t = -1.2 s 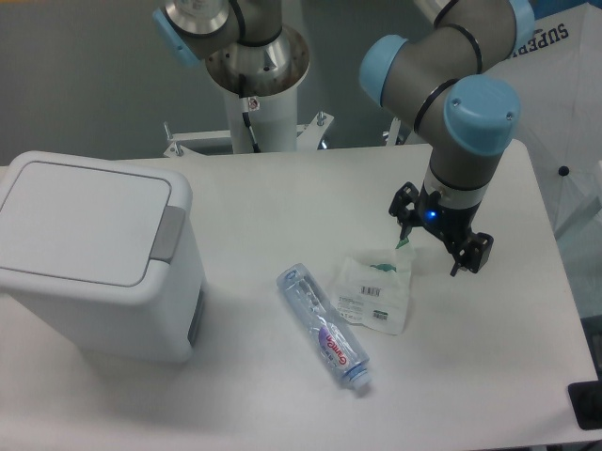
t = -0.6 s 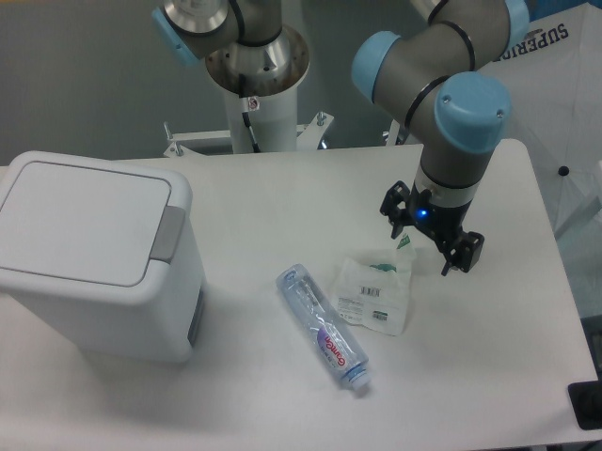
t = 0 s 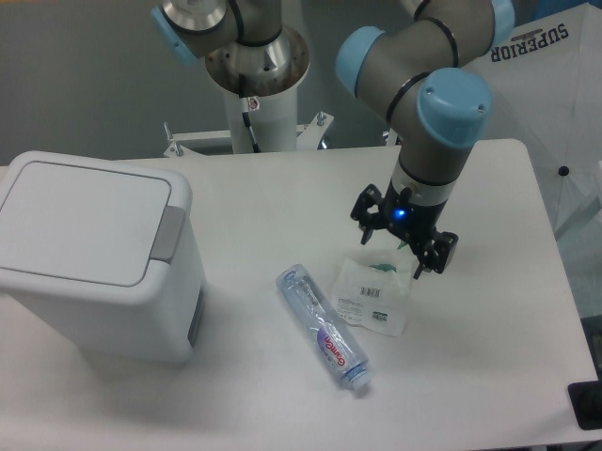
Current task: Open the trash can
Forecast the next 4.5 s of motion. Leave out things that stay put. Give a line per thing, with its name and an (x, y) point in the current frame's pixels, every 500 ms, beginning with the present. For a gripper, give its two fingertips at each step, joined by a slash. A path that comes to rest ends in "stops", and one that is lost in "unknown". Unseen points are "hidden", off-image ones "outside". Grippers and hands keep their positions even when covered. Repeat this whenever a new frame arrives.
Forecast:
gripper: (420, 273)/(371, 243) (383, 286)/(325, 266) (315, 293)/(255, 265) (270, 278)/(207, 250) (246, 272)/(183, 242) (244, 269)/(183, 240) (243, 271)/(182, 242) (245, 269)/(182, 240) (332, 272)/(266, 249) (413, 262)/(350, 244)

